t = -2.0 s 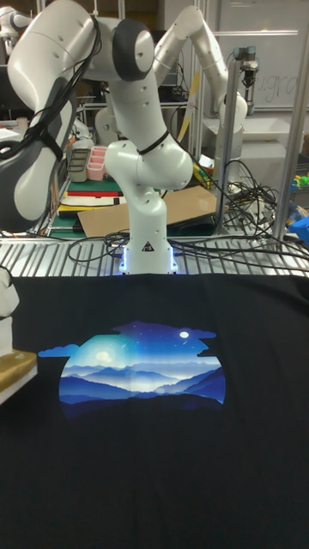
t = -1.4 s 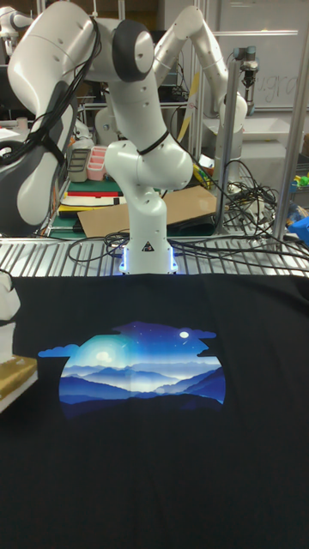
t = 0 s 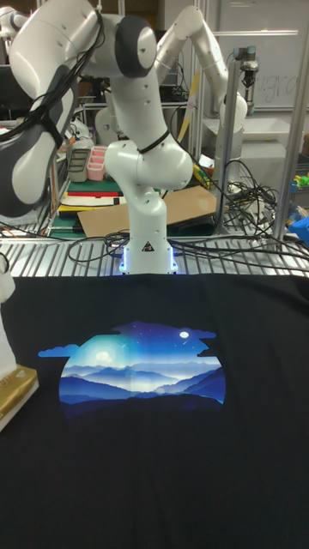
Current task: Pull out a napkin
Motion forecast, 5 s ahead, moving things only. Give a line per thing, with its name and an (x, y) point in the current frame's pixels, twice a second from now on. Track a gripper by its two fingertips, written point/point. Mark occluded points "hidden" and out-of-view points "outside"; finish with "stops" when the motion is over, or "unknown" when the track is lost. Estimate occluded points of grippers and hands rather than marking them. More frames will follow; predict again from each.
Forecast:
white paper napkin: (4, 350) (4, 347) (7, 339) (9, 336) (11, 340) (13, 344) (13, 344) (13, 344) (21, 344) (41, 342) (60, 340)
robot gripper: outside outside outside outside outside (0, 326)/(2, 324) (1, 326)/(4, 325) (3, 326)/(6, 325) (12, 326)/(15, 325) (32, 323)/(35, 322) (52, 320)/(56, 319)

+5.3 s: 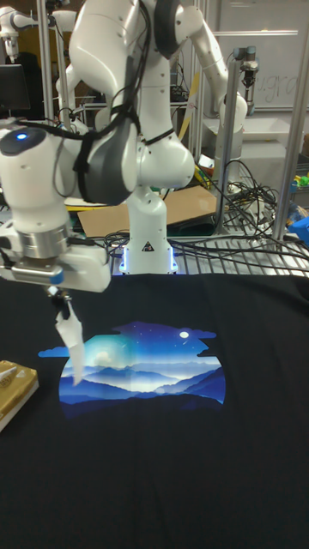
white paper napkin: (72, 339) (79, 339) (84, 339) (83, 340) (82, 341) stops
robot gripper: (65, 318)/(68, 318) (72, 319)/(76, 318) (78, 319)/(81, 319) (77, 320)/(80, 319) stops

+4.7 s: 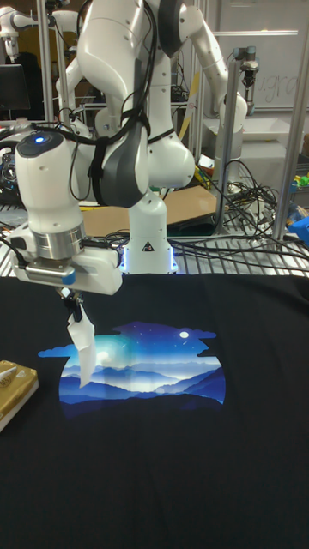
white paper napkin: (83, 343) (81, 343) (79, 343) (86, 342) (106, 340) (127, 337) (135, 335) (135, 336) (134, 337) stops
robot gripper: (77, 321)/(80, 321) (75, 321)/(78, 321) (73, 322)/(77, 322) (80, 321)/(84, 321) (101, 318)/(104, 318) (121, 316)/(124, 316) (129, 314)/(133, 314) (129, 314)/(133, 314) (129, 315)/(132, 315) (129, 315)/(132, 315) (127, 315)/(133, 316)

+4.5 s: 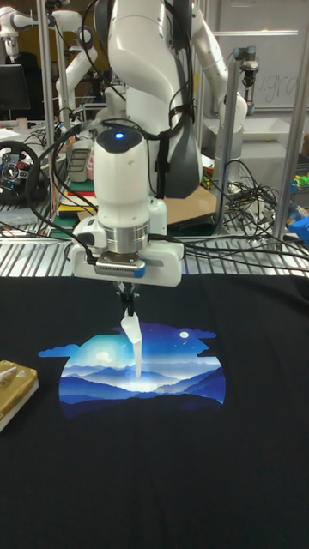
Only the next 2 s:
white paper napkin: (133, 338) (134, 338) (135, 339) (153, 361) (164, 375)
robot gripper: (129, 315)/(132, 315) (127, 315)/(133, 316) (124, 315)/(135, 316) (113, 314)/(146, 317) (106, 313)/(152, 318)

